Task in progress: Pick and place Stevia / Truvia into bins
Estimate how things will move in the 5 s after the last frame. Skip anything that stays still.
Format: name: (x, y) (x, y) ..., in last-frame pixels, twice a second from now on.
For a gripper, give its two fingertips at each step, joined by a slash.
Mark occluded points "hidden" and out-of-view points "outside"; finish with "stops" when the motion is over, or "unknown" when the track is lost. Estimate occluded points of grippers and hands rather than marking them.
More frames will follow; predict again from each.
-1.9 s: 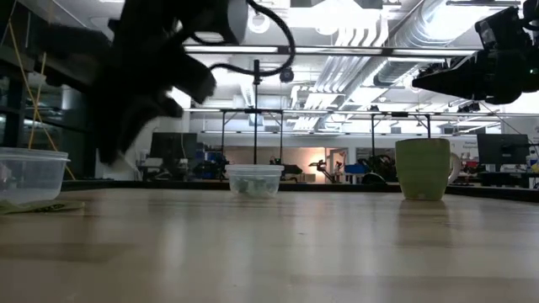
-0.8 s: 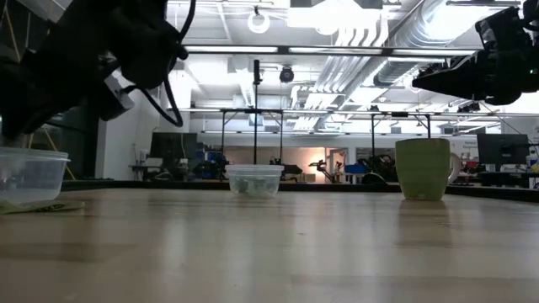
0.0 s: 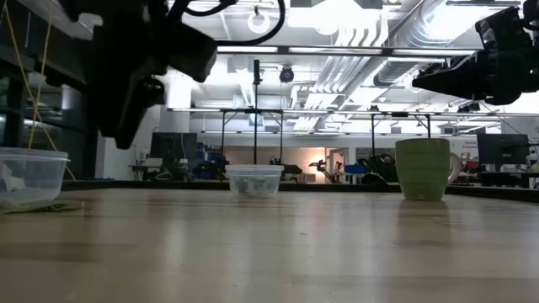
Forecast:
white and green sweetener packet: (54, 205) (50, 205) (57, 195) (73, 154) (61, 131) (28, 164) (16, 179) (20, 181) (23, 183) hidden hidden
robot's left gripper: (121, 147)/(107, 136) (47, 203)/(21, 205) (36, 212)/(14, 215) (81, 134)/(76, 134) (37, 121)/(34, 121) (18, 149)/(13, 151) (77, 127)/(55, 133) (102, 125)/(68, 103) (25, 183)/outside (15, 200)/outside (14, 202)/outside

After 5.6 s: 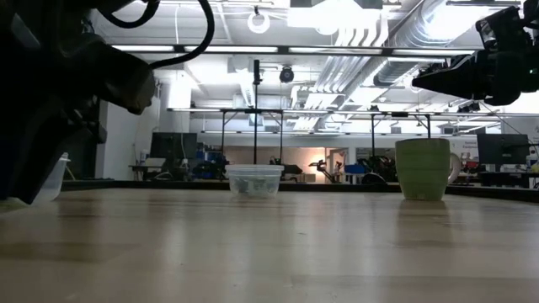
white and green sweetener packet: (6, 205) (10, 215) (10, 212) (7, 192) (4, 155) (1, 119) hidden (8, 178) stops
robot's left gripper: (21, 200)/outside (23, 216)/outside (17, 225)/outside (15, 172)/(12, 172) (2, 128)/(1, 128) (18, 125)/(17, 125) outside (26, 132)/(5, 140) (78, 110)/(64, 94) (10, 189)/outside outside

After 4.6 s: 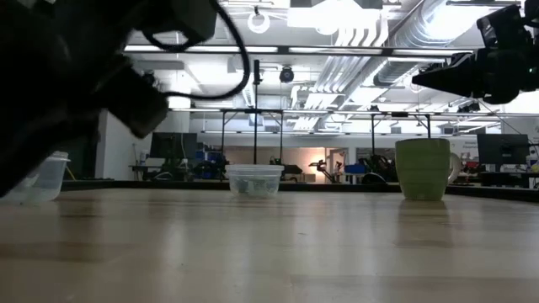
robot's left gripper: outside outside outside outside outside (46, 118)/(46, 118) (26, 139)/(25, 139) (83, 130)/(70, 140) (197, 64)/(195, 61) (138, 58)/(137, 57) (122, 46)/(118, 44)
robot's right gripper: (412, 80)/(412, 80) (412, 79)/(412, 79) (412, 77)/(412, 77) (412, 77)/(412, 77) (412, 77)/(412, 77) (412, 78)/(412, 78) (412, 78)/(412, 78) (412, 78)/(412, 78) (412, 78)/(412, 78) (412, 79)/(412, 79) (424, 82)/(424, 82)

